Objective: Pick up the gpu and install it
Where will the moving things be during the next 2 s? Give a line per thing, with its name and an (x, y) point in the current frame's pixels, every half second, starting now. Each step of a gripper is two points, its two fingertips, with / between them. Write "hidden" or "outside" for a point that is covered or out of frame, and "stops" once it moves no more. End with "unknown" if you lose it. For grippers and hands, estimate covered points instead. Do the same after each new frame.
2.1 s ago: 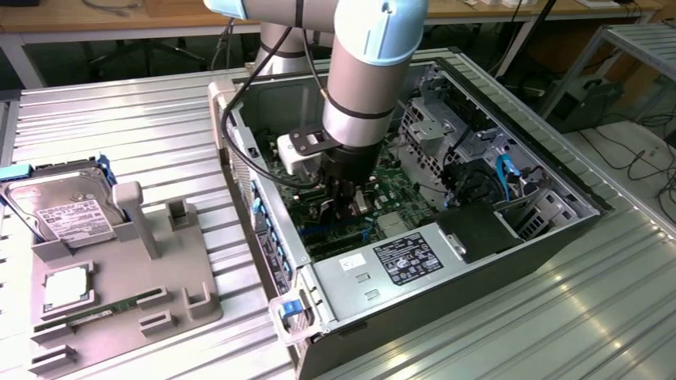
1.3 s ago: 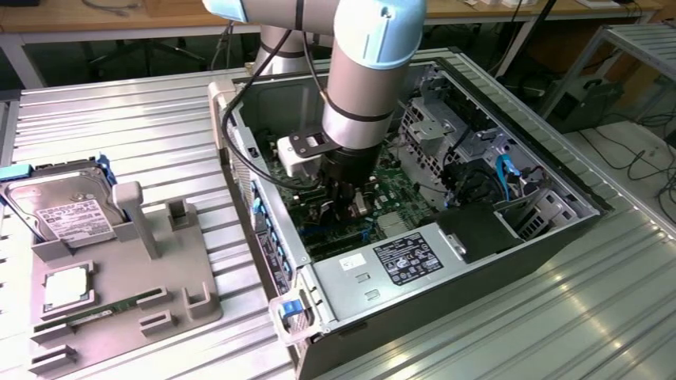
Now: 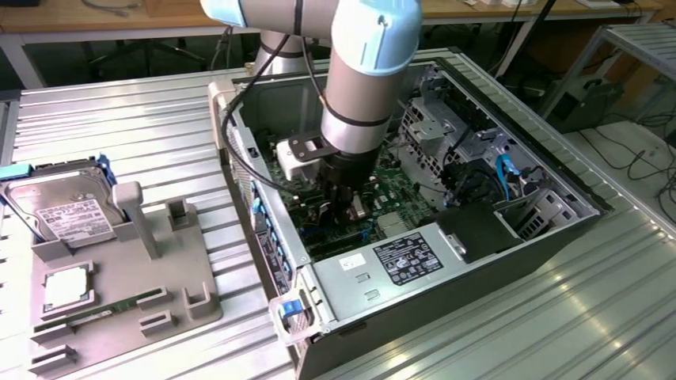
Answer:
gripper: (331, 216)/(336, 225) (332, 208)/(339, 221) (336, 194)/(343, 208) (338, 194)/(344, 203) (341, 198)/(341, 198)

